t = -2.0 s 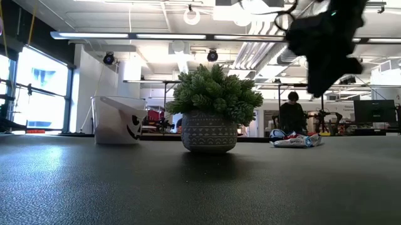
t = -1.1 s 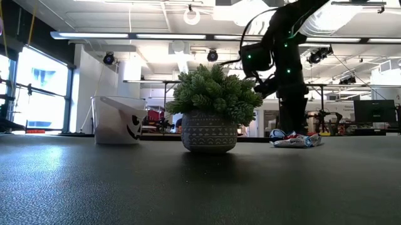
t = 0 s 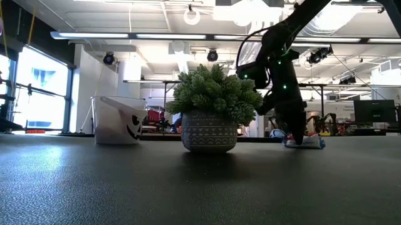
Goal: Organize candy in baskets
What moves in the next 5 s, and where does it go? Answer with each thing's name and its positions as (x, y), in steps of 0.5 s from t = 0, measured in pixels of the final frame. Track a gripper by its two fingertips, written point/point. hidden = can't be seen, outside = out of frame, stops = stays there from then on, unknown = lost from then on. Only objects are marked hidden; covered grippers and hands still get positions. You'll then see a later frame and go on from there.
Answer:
white and blue candy bar: (304, 142) (306, 144) (308, 144) (313, 142) (320, 127) (353, 69) (380, 22) hidden hidden hidden hidden
right gripper: (296, 142)/(299, 145) (299, 132)/(303, 134) (299, 135)/(304, 138) (318, 145)/(322, 150) (326, 128)/(330, 132) (363, 64)/(368, 68) (392, 14)/(399, 17) outside outside outside (323, 65)/(337, 64)

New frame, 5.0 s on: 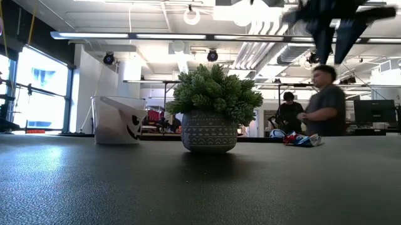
blue and silver candy bar: (311, 141) (311, 141) (311, 141) (311, 141) (308, 141) (306, 142) (297, 109) (288, 76) hidden hidden hidden
right gripper: (323, 65)/(337, 64) (303, 121)/(315, 122) (308, 128)/(321, 128) (304, 131)/(317, 131) (301, 140)/(315, 141) (303, 144)/(312, 145) (294, 109)/(302, 111) (286, 74)/(293, 77) outside outside outside

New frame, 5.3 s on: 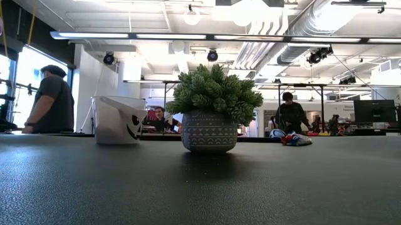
dark blue wrapped candy: (298, 141) (298, 141) (298, 141) (298, 141) (298, 141) (298, 141) (299, 141) (299, 141) (276, 122) (278, 38) hidden
right gripper: outside (303, 72)/(311, 74) (298, 91)/(309, 92) (298, 110)/(309, 112) (301, 124)/(312, 124) (292, 139)/(304, 139) (293, 145)/(305, 146) (295, 146)/(300, 146) (271, 121)/(276, 122) (274, 36)/(280, 37) outside

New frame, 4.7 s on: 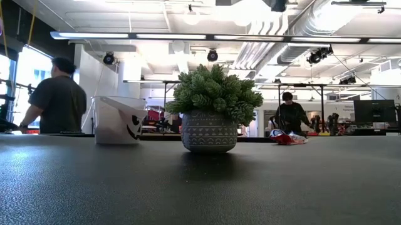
right gripper: (275, 1)/(281, 2) outside outside outside outside outside (274, 81)/(283, 83) (280, 103)/(288, 105) (282, 125)/(290, 128) (281, 135)/(287, 138) (279, 139)/(284, 143)

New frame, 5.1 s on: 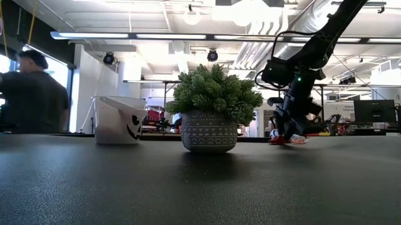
red wrapped candy: (281, 140) (274, 140) (271, 140) (240, 88) (209, 36) (195, 13) (193, 8) (190, 3) (191, 2) (192, 0) hidden
right gripper: (279, 139)/(284, 143) (274, 140)/(278, 144) (271, 141)/(274, 144) (242, 90)/(244, 93) (212, 39)/(214, 42) (197, 14)/(200, 18) (193, 8)/(197, 10) (189, 1)/(194, 3) (190, 0)/(194, 1) outside outside

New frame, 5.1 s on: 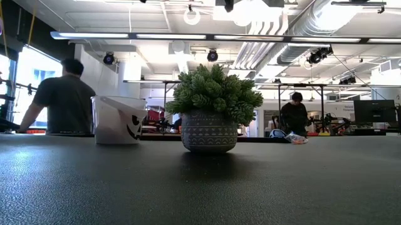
red wrapped candy: hidden hidden hidden (122, 26) (110, 42) (116, 93) (120, 121) stops
right gripper: outside outside outside (218, 3)/(227, 13) (221, 10)/(230, 19) (233, 25)/(242, 32) (259, 58)/(270, 62) (284, 94)/(293, 96) (286, 113)/(294, 115) (276, 110)/(286, 112) (271, 97)/(282, 98)
left gripper: outside outside outside (120, 22)/(125, 21) (110, 38)/(116, 36) (122, 43)/(128, 42) (123, 25)/(128, 24) (119, 6)/(122, 6) outside outside (139, 13)/(145, 11)

